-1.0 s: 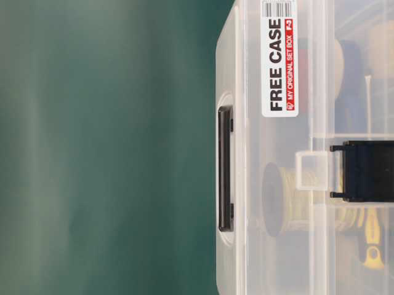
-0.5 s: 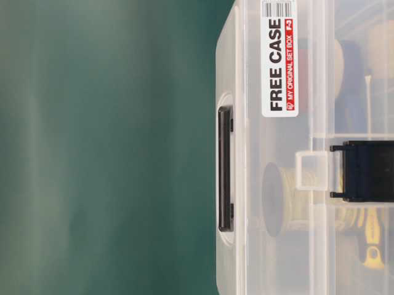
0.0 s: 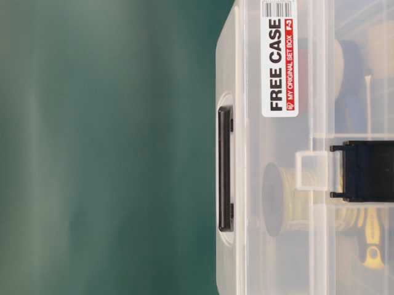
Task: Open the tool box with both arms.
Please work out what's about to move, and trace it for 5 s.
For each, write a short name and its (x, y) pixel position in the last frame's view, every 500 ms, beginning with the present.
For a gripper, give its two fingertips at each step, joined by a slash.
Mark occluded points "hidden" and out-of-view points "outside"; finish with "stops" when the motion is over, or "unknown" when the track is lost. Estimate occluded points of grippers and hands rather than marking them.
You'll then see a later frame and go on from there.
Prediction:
clear plastic toolbox lid: (265, 159) (265, 159) (265, 159) (258, 159) (238, 159) (214, 159) (198, 160) (191, 160) (189, 161) (191, 161) (196, 162)
right gripper: outside (239, 2)/(243, 1) (239, 6)/(244, 3) (230, 7)/(235, 4) (208, 7)/(214, 4) (188, 10)/(194, 7) (172, 17)/(179, 14) (163, 20)/(169, 17) (161, 24)/(167, 22) (164, 31)/(169, 29) (171, 39)/(176, 37)
left gripper: outside outside outside outside outside outside outside outside outside (165, 291)/(171, 293) (172, 282)/(178, 285)

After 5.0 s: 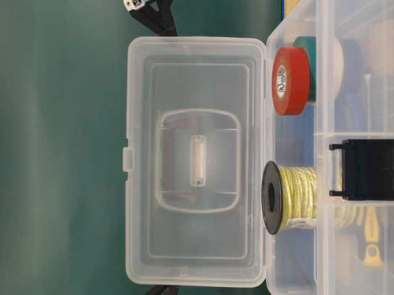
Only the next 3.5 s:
clear plastic toolbox lid: (196, 162) (199, 162) (210, 162) (217, 162) stops
right gripper: (171, 39)/(176, 37) (176, 41)/(181, 39) (178, 28)/(184, 25) (181, 23)/(192, 17) (193, 26)/(209, 12) (206, 22)/(220, 1) outside outside

